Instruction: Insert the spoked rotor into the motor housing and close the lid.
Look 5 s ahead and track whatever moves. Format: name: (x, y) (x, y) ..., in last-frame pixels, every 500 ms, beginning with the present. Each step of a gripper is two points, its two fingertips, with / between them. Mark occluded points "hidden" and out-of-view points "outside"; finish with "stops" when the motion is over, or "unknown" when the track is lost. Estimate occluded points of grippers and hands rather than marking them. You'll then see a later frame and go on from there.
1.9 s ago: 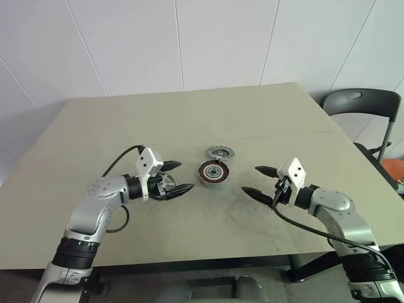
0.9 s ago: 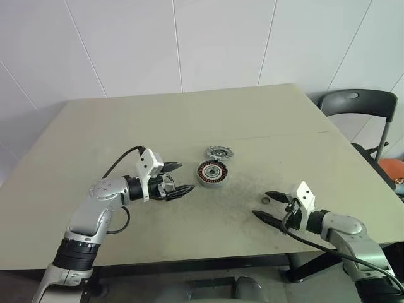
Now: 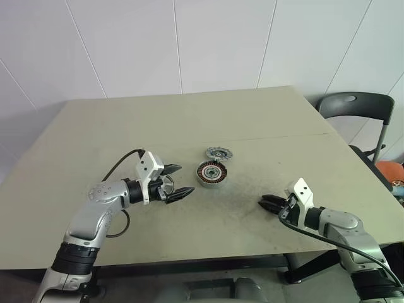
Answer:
small dark metal ring: (264, 201) (237, 166) (212, 164) (203, 168) (198, 170) stops
spoked rotor: (160, 186) (158, 186) (156, 186) (151, 187) (146, 189) stops
round motor housing with copper coils: (211, 174) (209, 173) (206, 173) (203, 173) (199, 173) stops
grey metal motor lid: (219, 153) (217, 153) (213, 152) (210, 152) (206, 152) stops
left gripper: (182, 167)/(195, 188) (181, 167)/(194, 188) (180, 164)/(193, 185) (178, 163)/(191, 184) (177, 162)/(190, 183) (176, 161)/(190, 182) (176, 160)/(189, 182) (175, 159)/(188, 180) (165, 149)/(181, 168) (132, 132)/(150, 139) (131, 160)/(139, 158)
right gripper: (261, 196)/(258, 202) (238, 161)/(233, 166) (212, 160)/(209, 164) (203, 164)/(200, 167) (198, 165)/(194, 169) (200, 166)/(195, 171) (198, 168)/(193, 173) (199, 168)/(195, 175) (201, 167)/(197, 172) (194, 163)/(192, 167) (202, 168)/(201, 170)

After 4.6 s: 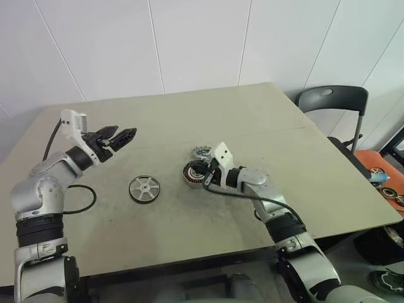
spoked rotor: (145, 189) (143, 189) (145, 189) (145, 184) (145, 150) (171, 143) (181, 151) (182, 157) (180, 147) (180, 131) (181, 139)
left gripper: (119, 126)/(137, 129) (134, 168)/(139, 165) (139, 186)/(145, 174) (140, 181)/(143, 176) (137, 148)/(139, 143) (163, 140)/(164, 135) (173, 146)/(174, 142) (176, 153)/(176, 148) (174, 143)/(175, 138) (172, 127)/(173, 122) (174, 134)/(175, 129)
right gripper: (191, 162)/(189, 165) (205, 169)/(204, 172) (206, 169)/(205, 172) (206, 168)/(205, 171) (210, 173)/(209, 176) (220, 172)/(218, 175) (221, 171)/(220, 173) (220, 170)/(219, 172) stops

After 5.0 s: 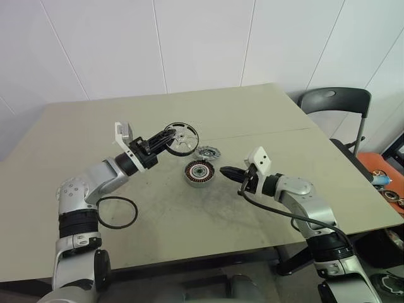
spoked rotor: (181, 139) (184, 153) (157, 130) (221, 117) (213, 104) (206, 123) (201, 144) (197, 165) (195, 167) (192, 169) (194, 171)
left gripper: (174, 134)/(175, 129) (179, 148)/(180, 144) (151, 127)/(152, 122) (217, 114)/(217, 110) (208, 101)/(208, 97) (199, 121)/(200, 116) (195, 141)/(196, 137) (191, 162)/(193, 157) (188, 162)/(191, 152) (187, 162)/(194, 152) (196, 155)/(202, 150)

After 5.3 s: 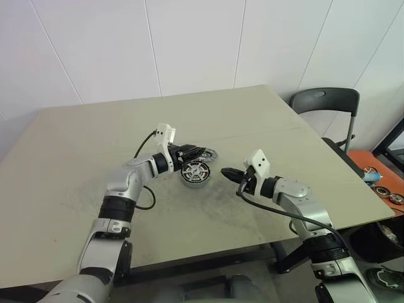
left gripper: (201, 151)/(206, 148) (202, 157)/(205, 160) (199, 159)/(201, 161) (182, 155)/(183, 157) (165, 167)/(166, 169) (166, 166)/(167, 168) stops
right gripper: (222, 169)/(221, 171) (221, 168)/(220, 171) (214, 162)/(213, 165) (206, 158)/(205, 166) (211, 160)/(211, 180) (209, 166)/(211, 186) (207, 171)/(210, 192) (207, 174)/(212, 195) (205, 169)/(210, 189) (203, 166)/(208, 180) (203, 172)/(206, 183)

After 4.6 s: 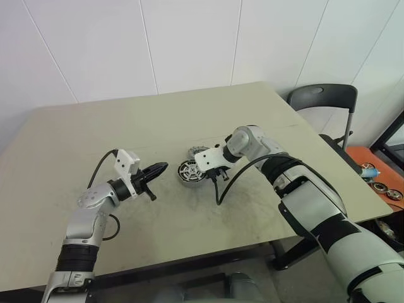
spoked rotor: (191, 172) (193, 176) (195, 181) (196, 188) (196, 189) stops
round motor housing with copper coils: (191, 174) (193, 178) (195, 183) (196, 190) (196, 191) stops
grey metal motor lid: (201, 153) hidden hidden hidden hidden hidden (223, 181) stops
left gripper: (167, 162)/(169, 164) (168, 165)/(170, 167) (169, 167)/(170, 169) (170, 169)/(171, 171) (172, 170)/(173, 172) (174, 172)/(175, 174) (177, 173)/(178, 175) (180, 177)/(182, 179) (182, 182)/(183, 184) (184, 184)/(185, 186) (185, 186)/(186, 188)
right gripper: (203, 167)/(206, 177) (203, 174)/(205, 185) (203, 181)/(204, 192) (203, 187)/(204, 200) (202, 178)/(205, 193) (200, 169)/(205, 185) (201, 150)/(203, 166) (206, 136)/(200, 144) (218, 162)/(220, 172) (225, 174)/(227, 186) (232, 186)/(235, 199)

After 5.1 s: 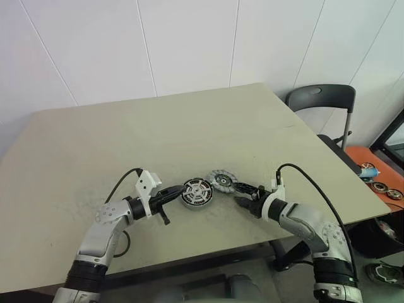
grey metal motor lid: (223, 181) (222, 178) (221, 172) (211, 169) (202, 175) (195, 183) (193, 187) stops
left gripper: (185, 186)/(186, 188) (184, 184)/(185, 186) (182, 183)/(184, 185) (181, 182)/(183, 184) (181, 181)/(182, 184) (179, 178)/(181, 181) (176, 180)/(178, 182) (174, 180)/(175, 182) stops
right gripper: (231, 184)/(234, 198) (226, 176)/(228, 187) (225, 175)/(226, 179) (214, 171)/(215, 175) (207, 173)/(205, 180) (208, 178)/(201, 193) (210, 165)/(203, 178) (201, 162)/(191, 176) (189, 171)/(178, 192) (191, 173)/(180, 193) (191, 174)/(181, 191)

